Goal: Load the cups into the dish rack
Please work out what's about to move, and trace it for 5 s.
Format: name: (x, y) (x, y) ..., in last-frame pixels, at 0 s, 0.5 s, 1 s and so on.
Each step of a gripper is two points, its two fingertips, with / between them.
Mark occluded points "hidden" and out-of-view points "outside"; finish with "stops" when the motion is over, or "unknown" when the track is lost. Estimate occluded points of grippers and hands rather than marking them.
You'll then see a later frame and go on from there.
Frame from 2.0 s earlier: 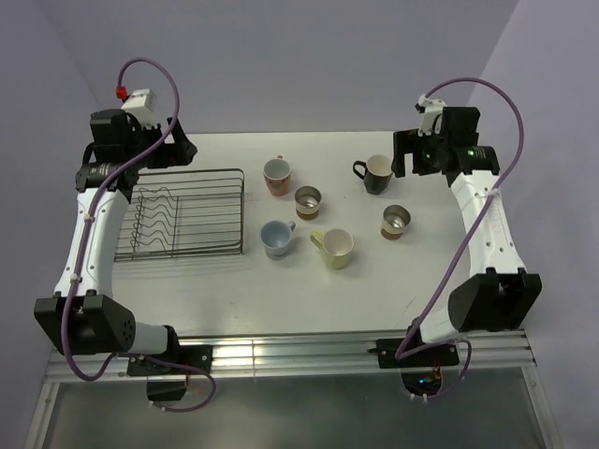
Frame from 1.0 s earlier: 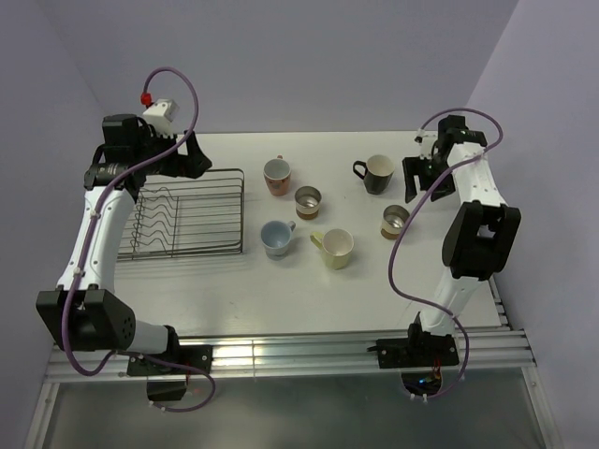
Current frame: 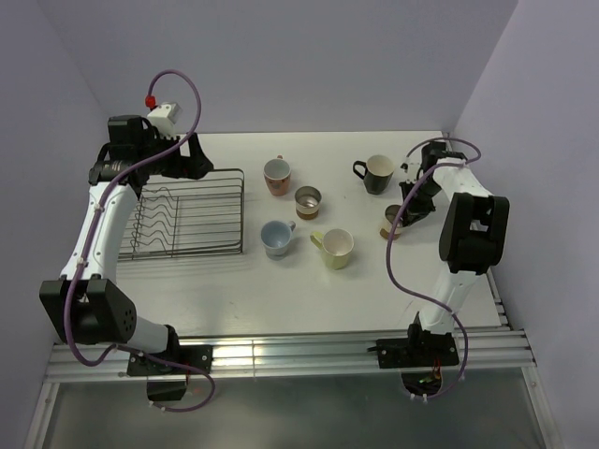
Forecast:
cream steel cup with brown band: (394, 222) (417, 149) (360, 136) (296, 156) (254, 184) (253, 184) (251, 187) (248, 187) (221, 173) (162, 151) (133, 181)
robot's left gripper: (184, 162)/(212, 166) (185, 166)/(210, 162) (192, 143)/(211, 145) (213, 154)/(221, 156) (234, 168)/(243, 171) (238, 177)/(246, 173) (243, 180)/(246, 174) (244, 179)/(246, 175) (212, 159)/(216, 153) (137, 143)/(161, 140) (111, 170)/(139, 173)
robot's right gripper: (404, 225)/(405, 225) (422, 163)/(423, 163) (390, 102)/(392, 101) (290, 153)/(292, 152) (263, 176)/(264, 175) (262, 177)/(263, 176) (259, 180)/(260, 179) (258, 182)/(261, 178) (259, 198)/(273, 180) (305, 158)/(336, 135) (325, 172)/(350, 146)

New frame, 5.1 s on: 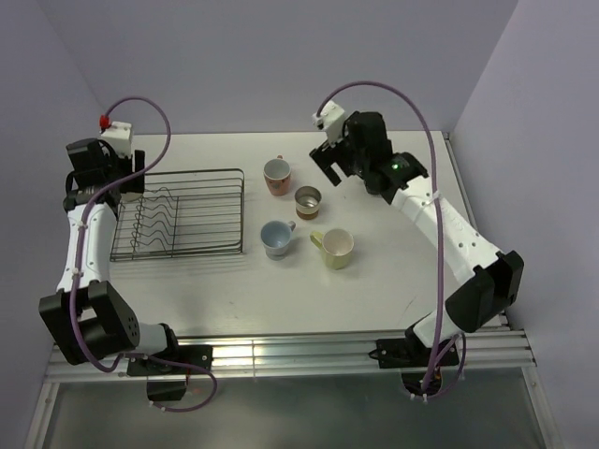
cream steel cup with brown band: (129, 185) (116, 188) (119, 194) (121, 196) (122, 199) (124, 202) (126, 206) stops
robot's left gripper: (111, 172)/(139, 176) (96, 172)/(125, 178) (102, 181)/(129, 186) (104, 184)/(130, 189) (103, 187)/(130, 190) (108, 191)/(134, 193) (111, 196)/(136, 196) (114, 198)/(138, 198) (114, 198)/(138, 197) (112, 196)/(139, 196) (109, 194)/(137, 194)
robot's right gripper: (328, 167)/(354, 143) (348, 168)/(376, 148) (353, 161)/(382, 140) (352, 163)/(381, 142) stops

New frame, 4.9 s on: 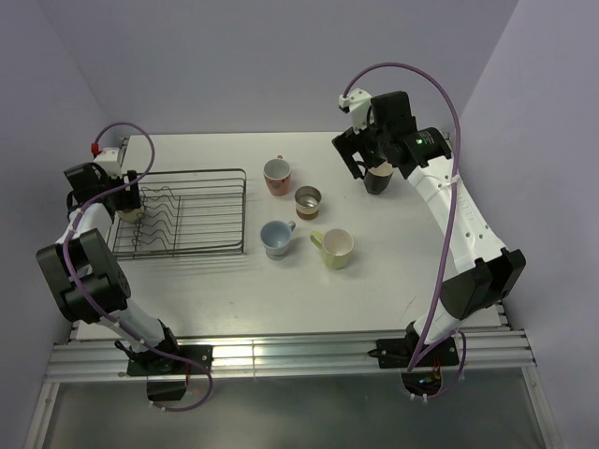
cream steel cup with brown patches: (308, 202) (308, 202) (308, 202) (308, 202) (308, 202) (309, 195) (312, 177) (315, 159) (301, 167) (281, 183) (261, 199)
robot's left gripper: (111, 196)/(138, 196) (98, 183)/(130, 183) (122, 163)/(154, 170) (152, 172)/(180, 180) (155, 173)/(182, 180) (157, 174)/(183, 180) (157, 174)/(184, 180) (158, 168)/(187, 174) (180, 152)/(199, 160) (203, 164)/(207, 168) (223, 186)/(223, 189)
robot's right gripper: (350, 165)/(378, 144) (350, 165)/(378, 144) (337, 170)/(363, 150) (318, 189)/(337, 178) (313, 193)/(329, 185) (315, 195)/(324, 191) (318, 194)/(318, 194) (322, 167)/(322, 167) (328, 106)/(328, 106) (296, 151)/(296, 151) (275, 206)/(275, 206)

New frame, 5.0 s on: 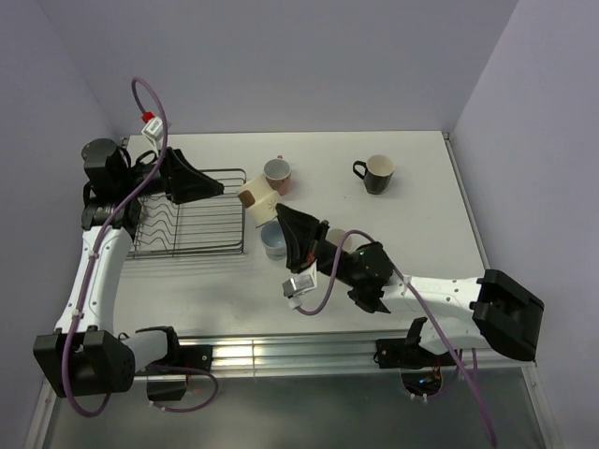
cream steel cup with brown patches: (260, 200) (253, 217) (248, 227) (248, 230) (249, 232) (249, 233) (237, 223) (188, 179) (131, 200) hidden hidden
robot's left gripper: (223, 186)/(223, 189) (236, 198)/(239, 201) (237, 204)/(243, 207) (240, 214)/(243, 215) (240, 217)/(243, 217) (240, 218)/(242, 218) (231, 212)/(234, 212) (167, 163)/(186, 164) (108, 185)/(137, 186) (94, 206)/(123, 208) (94, 202)/(123, 205)
robot's right gripper: (275, 207)/(275, 207) (261, 230)/(261, 230) (259, 233)/(259, 233) (258, 236)/(258, 236) (260, 238)/(260, 238) (260, 238)/(260, 238) (257, 241)/(264, 230) (272, 205)/(288, 179) (282, 202)/(297, 169) (289, 203)/(304, 170) (292, 206)/(307, 173)

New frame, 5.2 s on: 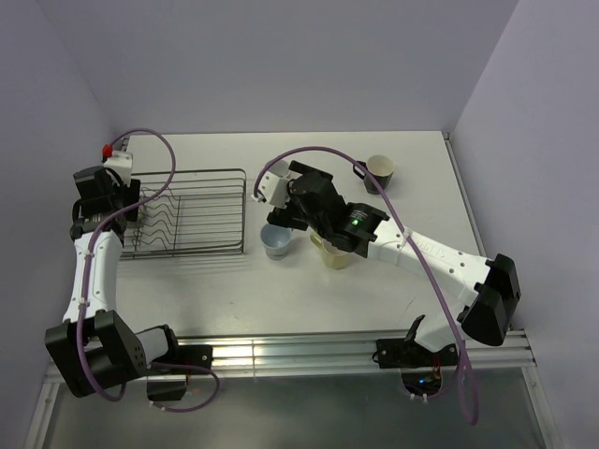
robot's left gripper: (96, 203)/(125, 206) (102, 205)/(130, 208) (104, 206)/(131, 208) (105, 209)/(132, 210) (108, 213)/(134, 213) (110, 217)/(135, 216) (110, 217)/(135, 216) (107, 217)/(138, 215) (94, 199)/(128, 197) (134, 167)/(168, 176) (185, 176)/(210, 190)
robot's right gripper: (292, 206)/(307, 173) (293, 206)/(307, 173) (292, 207)/(307, 174) (292, 207)/(307, 174) (292, 207)/(307, 174) (291, 207)/(305, 174) (291, 207)/(305, 175) (291, 207)/(305, 175) (289, 202)/(306, 170) (312, 185)/(334, 159) (342, 230)/(359, 210)

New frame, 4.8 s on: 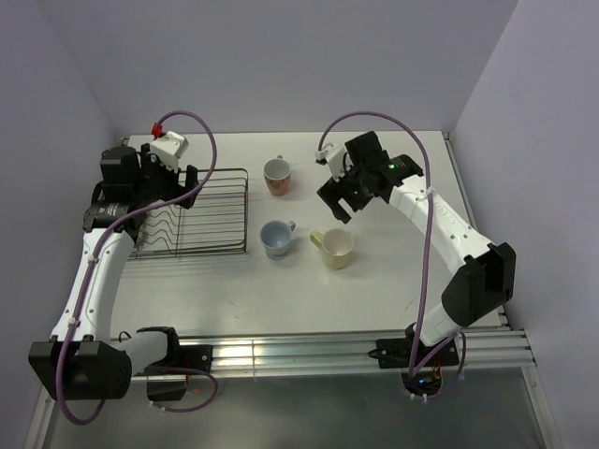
yellow-green mug: (335, 248) (335, 248) (335, 248) (336, 249) (342, 203) (325, 170) (300, 186) (283, 203) (277, 207) stops
robot's left gripper: (174, 172)/(201, 185) (194, 180)/(217, 193) (195, 180)/(218, 192) (198, 185)/(220, 194) (212, 186)/(229, 194) (234, 196)/(241, 200) (258, 221)/(258, 224) (268, 229)/(267, 234) (273, 228)/(272, 233) stops
robot's right gripper: (336, 217)/(355, 195) (344, 241)/(359, 224) (344, 250)/(356, 239) (345, 244)/(347, 243) (352, 198)/(355, 197) (348, 149)/(351, 146) (310, 181)/(312, 179) (300, 194)/(303, 193) (291, 202)/(293, 201) (287, 205)/(289, 204) (285, 208)/(299, 201)

